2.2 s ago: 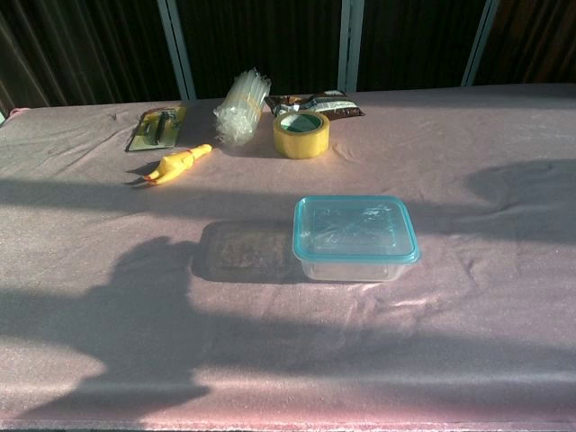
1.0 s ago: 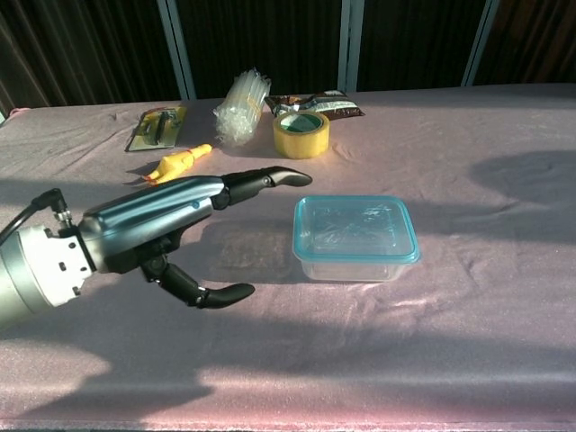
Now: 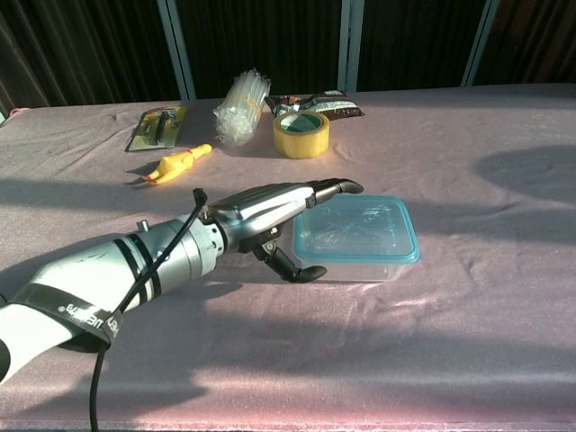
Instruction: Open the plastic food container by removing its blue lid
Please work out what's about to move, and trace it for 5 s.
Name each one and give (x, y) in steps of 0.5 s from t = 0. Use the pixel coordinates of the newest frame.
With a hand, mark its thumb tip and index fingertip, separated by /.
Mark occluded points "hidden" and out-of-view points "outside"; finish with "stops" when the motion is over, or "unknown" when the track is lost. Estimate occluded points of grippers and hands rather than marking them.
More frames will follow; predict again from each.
blue plastic lid: (355, 229) (356, 227) (374, 239) (375, 247) (368, 249) stops
clear plastic food container: (354, 240) (356, 238) (372, 251) (374, 258) (367, 260) stops
left robot hand: (325, 270)/(363, 189) (332, 268)/(367, 192) (349, 283)/(383, 203) (346, 291)/(385, 210) (338, 293)/(379, 212) (335, 294)/(376, 214) (333, 296)/(377, 217) (333, 301)/(380, 221) (331, 302)/(380, 223) stops
right robot hand: outside outside outside (456, 287)/(424, 244) (428, 293)/(408, 262) (422, 291)/(408, 262) (423, 285)/(410, 256) (428, 279)/(415, 249) (432, 277)/(418, 248) (436, 279)/(420, 250) (436, 276)/(420, 245)

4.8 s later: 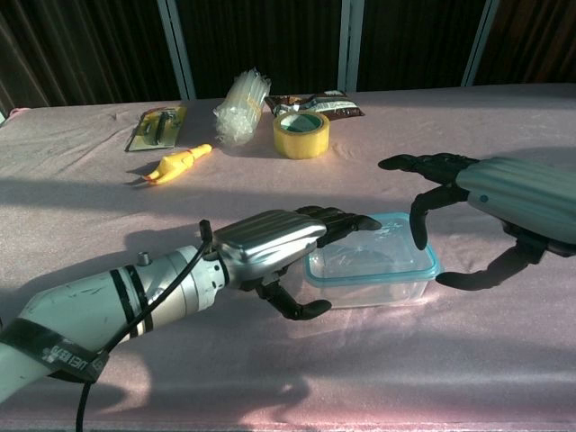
blue plastic lid: (369, 249) (368, 247) (367, 246) (360, 241) (354, 238) (352, 238) (346, 239) (350, 232) (382, 212) (435, 177) (448, 219)
clear plastic food container: (368, 262) (368, 261) (368, 262) (362, 261) (356, 260) (357, 261) (357, 266) (358, 274) (369, 284) stops
left robot hand: (330, 304)/(381, 226) (329, 305)/(380, 227) (324, 307)/(379, 231) (317, 310)/(373, 233) (311, 311)/(366, 234) (309, 313)/(366, 233) (307, 315)/(364, 231) (304, 305)/(364, 222) (296, 282)/(355, 194) (240, 241)/(293, 146) (142, 228)/(182, 132)
right robot hand: (437, 278)/(421, 248) (435, 270)/(420, 239) (434, 254)/(419, 223) (426, 244)/(409, 210) (420, 236)/(403, 206) (414, 226)/(399, 197) (401, 217)/(385, 202) (386, 228)/(383, 220) (412, 216)/(416, 203) (457, 183)/(455, 161) (478, 240)/(426, 160)

